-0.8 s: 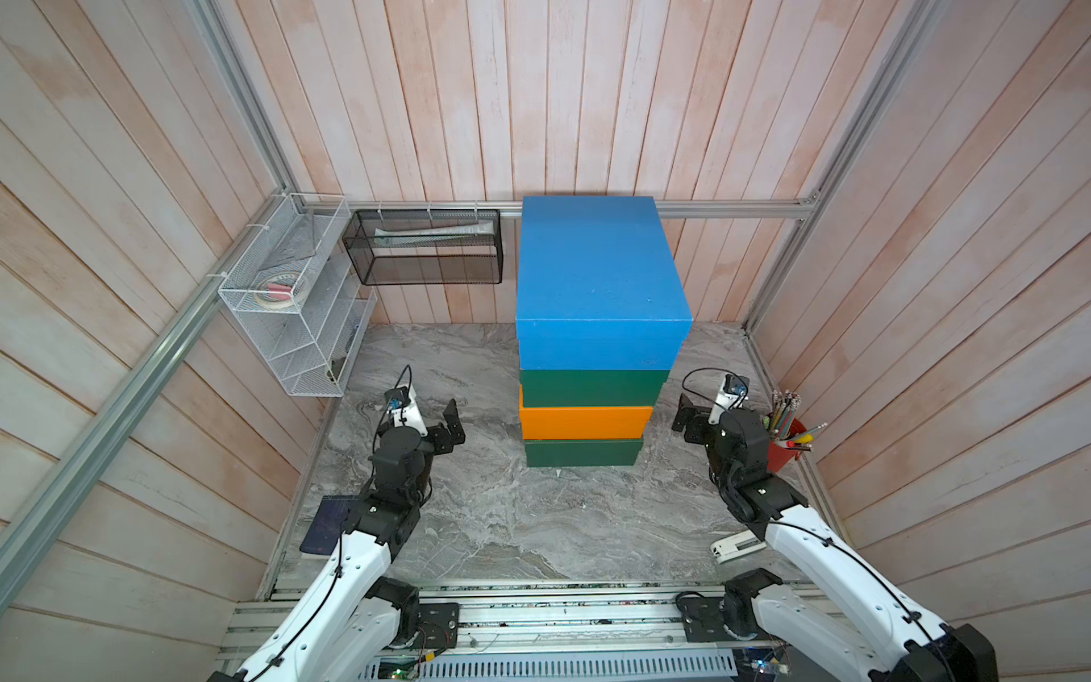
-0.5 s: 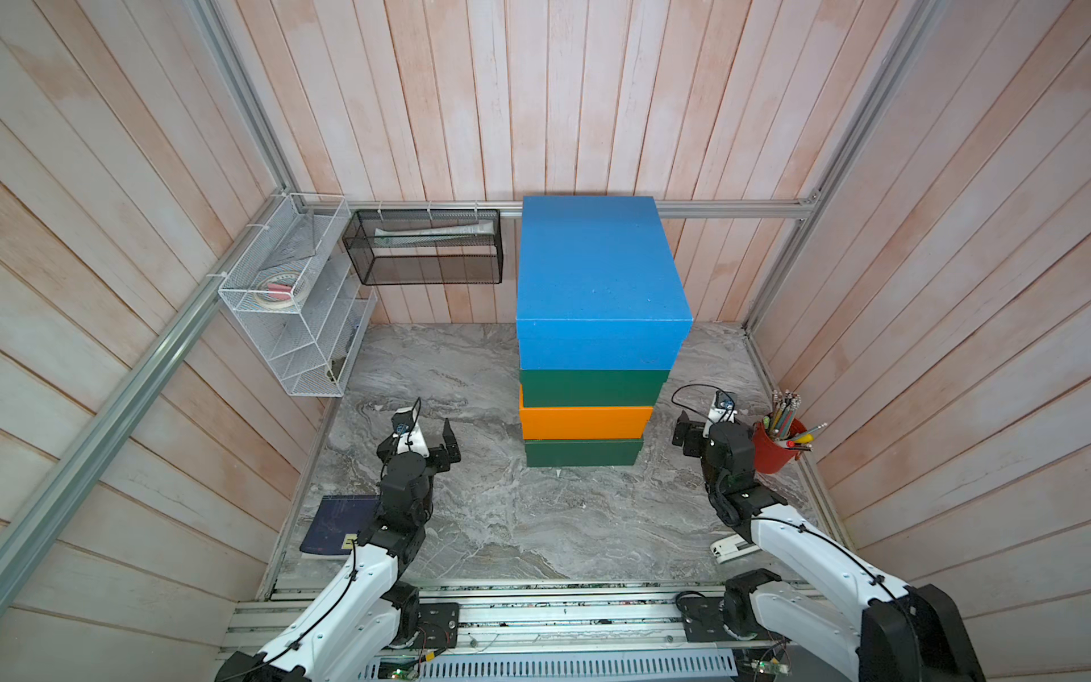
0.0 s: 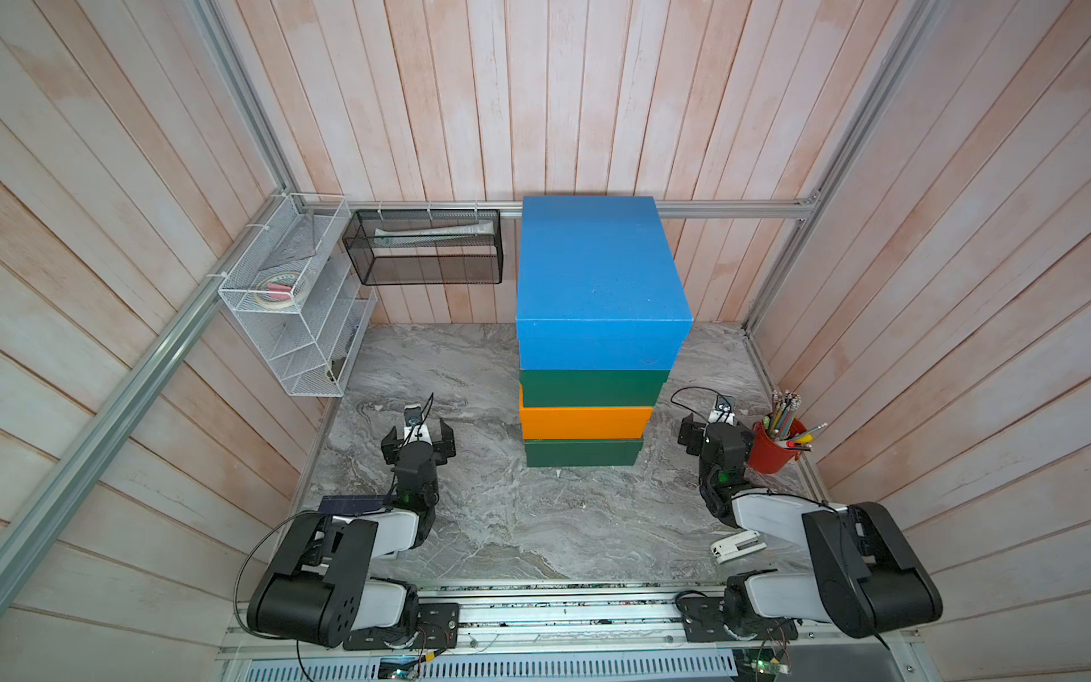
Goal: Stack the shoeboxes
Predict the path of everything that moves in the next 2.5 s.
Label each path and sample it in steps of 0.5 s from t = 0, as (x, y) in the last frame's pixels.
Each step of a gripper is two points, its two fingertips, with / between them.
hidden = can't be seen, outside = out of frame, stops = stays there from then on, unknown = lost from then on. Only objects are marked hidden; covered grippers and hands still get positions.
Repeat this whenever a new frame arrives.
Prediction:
robot's right gripper: (693, 415)/(737, 424) (714, 403)/(757, 416) stops

